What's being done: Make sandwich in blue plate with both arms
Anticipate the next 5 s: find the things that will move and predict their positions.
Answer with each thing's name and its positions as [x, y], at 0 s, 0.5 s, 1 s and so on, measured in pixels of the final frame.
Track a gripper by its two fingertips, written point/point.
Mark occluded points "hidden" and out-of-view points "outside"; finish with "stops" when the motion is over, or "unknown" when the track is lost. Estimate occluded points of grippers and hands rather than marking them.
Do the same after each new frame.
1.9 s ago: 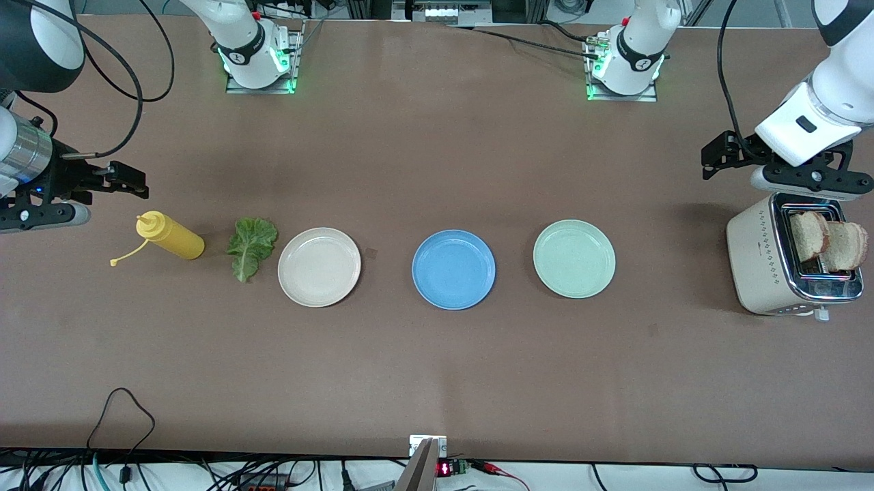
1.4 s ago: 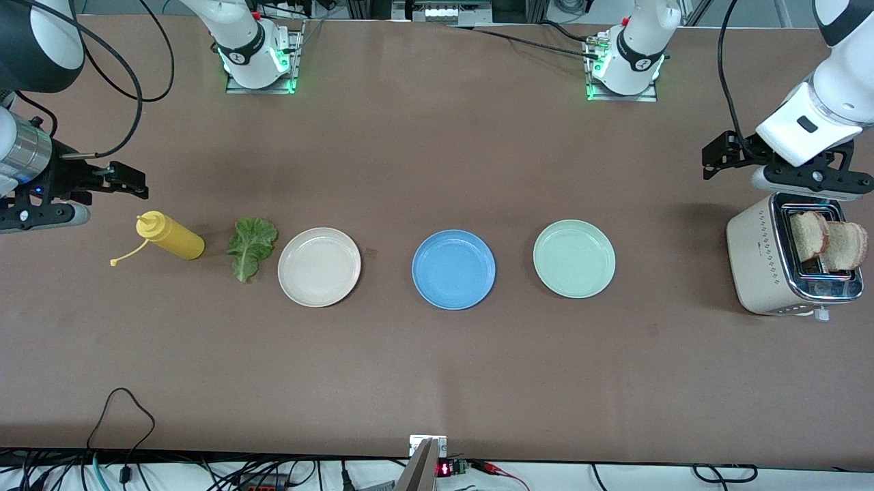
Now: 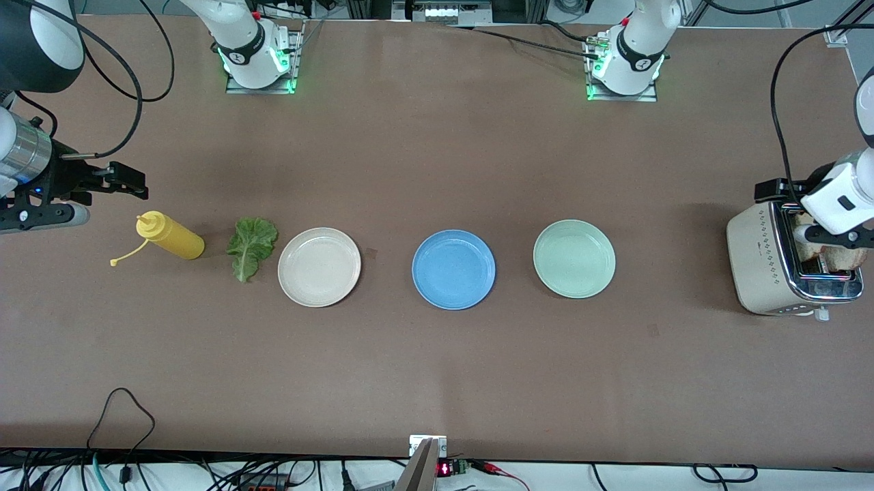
bread slice: [808, 237] [808, 237] [809, 237] [811, 238] [814, 233] [763, 221] [614, 227] [504, 255] [456, 259] [454, 264] [456, 268]
robot's left gripper: [760, 199]/[812, 203] [793, 228]/[842, 236] [795, 238]/[834, 245] [803, 237]/[808, 239] [832, 228]/[836, 229] [792, 211]/[797, 213] [614, 223]/[617, 225] [514, 259]/[516, 259] [461, 261]/[462, 261] [456, 261]/[459, 263] [476, 264]/[495, 277]

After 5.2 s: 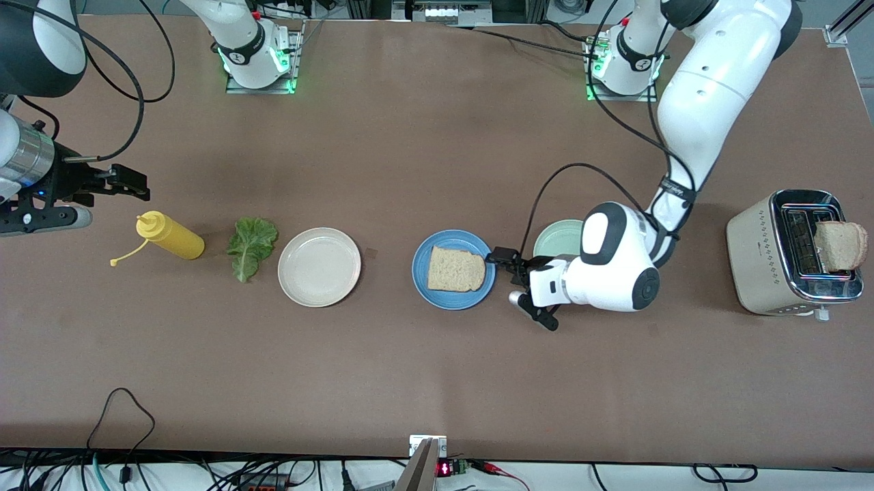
green lettuce leaf: [251, 245] [251, 245] [251, 245] [251, 245] [251, 245] [251, 245] [255, 244] [268, 238] [306, 233] [404, 237] [449, 253]
robot's left gripper: [487, 258]/[510, 278] [579, 249]/[610, 277] [670, 232]/[718, 260] [707, 234]/[764, 248] [716, 232]/[771, 238] [709, 196]/[762, 201] [701, 191]/[754, 196] [702, 184]/[755, 189] stops
robot's right gripper: [93, 202]/[145, 196] [125, 216]/[173, 209] [182, 244]/[223, 235] [210, 279]/[247, 271] [223, 271]/[258, 267] [231, 265]/[253, 263] [241, 265]/[242, 265] [228, 265]/[229, 265] [281, 251]/[282, 251] [384, 250]/[385, 251] [422, 261]/[422, 262]

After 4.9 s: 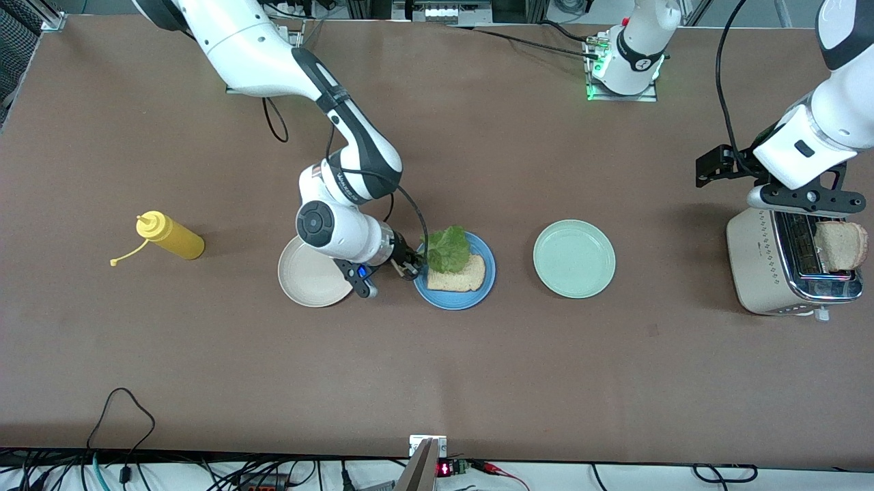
yellow squeeze bottle: [171, 235] [171, 235] [171, 235] [171, 235] [171, 235] [171, 235] [171, 235] [171, 235] [171, 235] [171, 235] [181, 251]
robot's left gripper: [699, 182]/[753, 188] [699, 182]/[753, 188] [699, 183]/[752, 188] [699, 183]/[753, 188] [703, 183]/[758, 189] [708, 181]/[763, 187] stops
robot's right gripper: [417, 259]/[418, 260] [424, 259]/[431, 268] [405, 252]/[427, 279] [303, 230]/[339, 248] [157, 203]/[196, 195] [83, 221]/[114, 190] [98, 247]/[113, 207] [120, 248]/[131, 212] [158, 253]/[168, 219] [179, 258]/[187, 225] [200, 264]/[204, 244]

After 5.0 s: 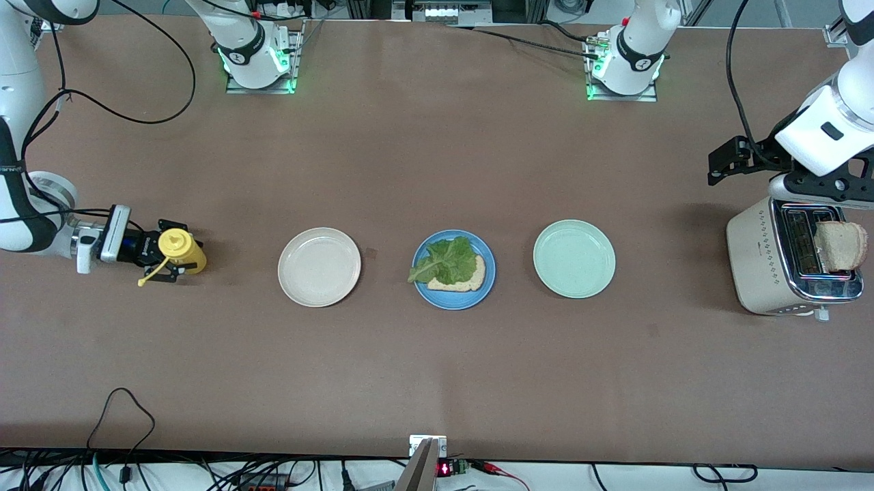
yellow squeeze bottle: [182, 251] [213, 263] [278, 262] [343, 250] [382, 251] [360, 268] [274, 268] [206, 253] [167, 236] stops
robot's left gripper: [711, 180]/[768, 187] [711, 180]/[768, 187] [711, 180]/[768, 186] [712, 180]/[768, 186] [713, 180]/[769, 186] [713, 179]/[769, 184] [727, 161]/[779, 162] [779, 189]/[833, 187] [828, 222]/outside [829, 237]/[871, 247] [843, 241]/[850, 243]
robot's right gripper: [200, 265]/[204, 244] [219, 284]/[222, 265] [276, 280]/[278, 261] [338, 263]/[341, 245] [373, 264]/[376, 247] [352, 280]/[357, 263] [268, 280]/[273, 261] [194, 267]/[195, 248] [185, 248]/[185, 232] [193, 244]/[194, 229] [189, 249]/[191, 221]

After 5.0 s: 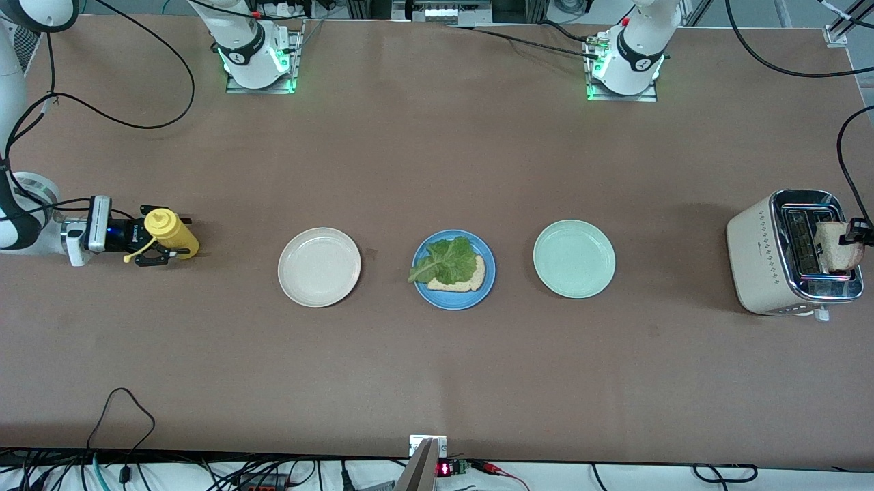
bread slice: [839, 245] [850, 219] [747, 202] [570, 225] [488, 263] [477, 269] [467, 275] stops
robot's left gripper: [843, 241]/[850, 243] outside [761, 197]/[765, 201] [586, 227]/[588, 229] [498, 263]/[500, 265] [479, 267]/[480, 269] [479, 266]/[485, 277] [504, 260]/[515, 285] [566, 237]/[586, 266] [658, 191]/[690, 222] [715, 173]/[771, 190]
robot's right gripper: [189, 249]/[190, 221] [171, 253]/[174, 219] [113, 259]/[118, 223] [28, 247]/[38, 203] [12, 211]/[37, 156] [102, 188]/[149, 151] [127, 197]/[179, 184] [103, 199]/[157, 190] [89, 208]/[144, 201] [87, 209]/[142, 201] [79, 207]/[135, 200]

